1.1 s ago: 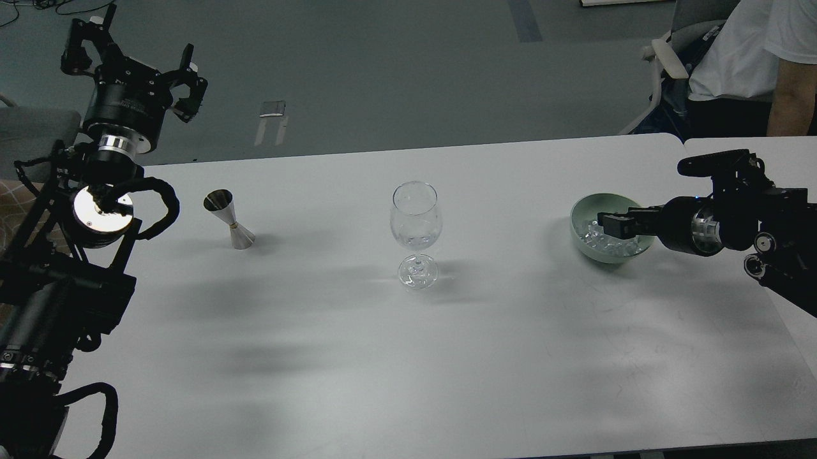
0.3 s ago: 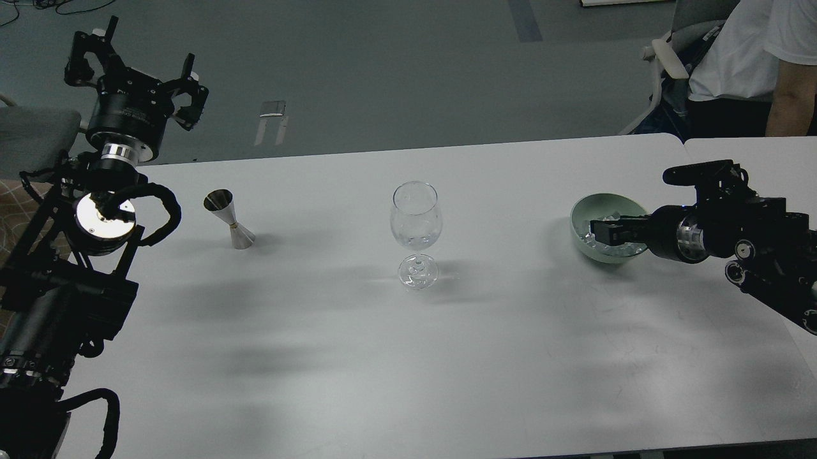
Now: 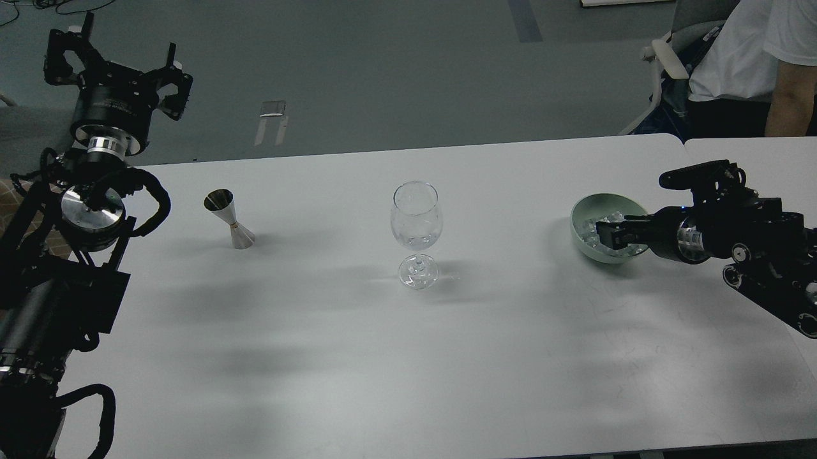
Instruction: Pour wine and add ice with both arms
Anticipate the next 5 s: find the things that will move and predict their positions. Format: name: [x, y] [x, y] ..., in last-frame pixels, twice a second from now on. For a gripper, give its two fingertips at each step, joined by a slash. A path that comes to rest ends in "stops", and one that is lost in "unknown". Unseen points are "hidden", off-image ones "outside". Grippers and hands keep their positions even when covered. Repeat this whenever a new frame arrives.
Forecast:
clear ice cube: [600, 232] [600, 232] [600, 232] [601, 232] [605, 227] [594, 177] [504, 136] [425, 147] [407, 172] [412, 212] [416, 237]
robot's left gripper: [92, 19]/[166, 45] [90, 19]/[165, 46] [83, 21]/[159, 47] [83, 21]/[159, 47] [81, 20]/[157, 47] [80, 18]/[156, 45] [69, 17]/[147, 45] [62, 15]/[140, 43] [58, 15]/[137, 43] stops
robot's right gripper: [598, 232]/[624, 226] [595, 225]/[615, 220] [597, 230]/[620, 224] [602, 232]/[614, 229] [605, 231]/[614, 230] [596, 172]/[604, 170] [499, 132]/[507, 130] [416, 144]/[424, 142] [400, 165]/[411, 161] [397, 166]/[417, 159] [395, 138]/[439, 129]

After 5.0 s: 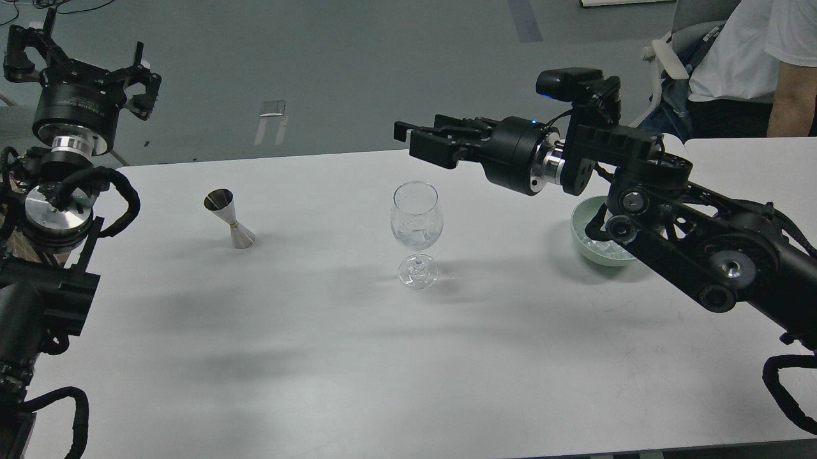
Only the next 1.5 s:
robot's left gripper: [55, 15]/[134, 44] [62, 6]/[136, 35] [111, 23]/[182, 58] [159, 57]/[218, 93]
robot's right gripper: [396, 134]/[440, 126] outside/[468, 21] outside outside

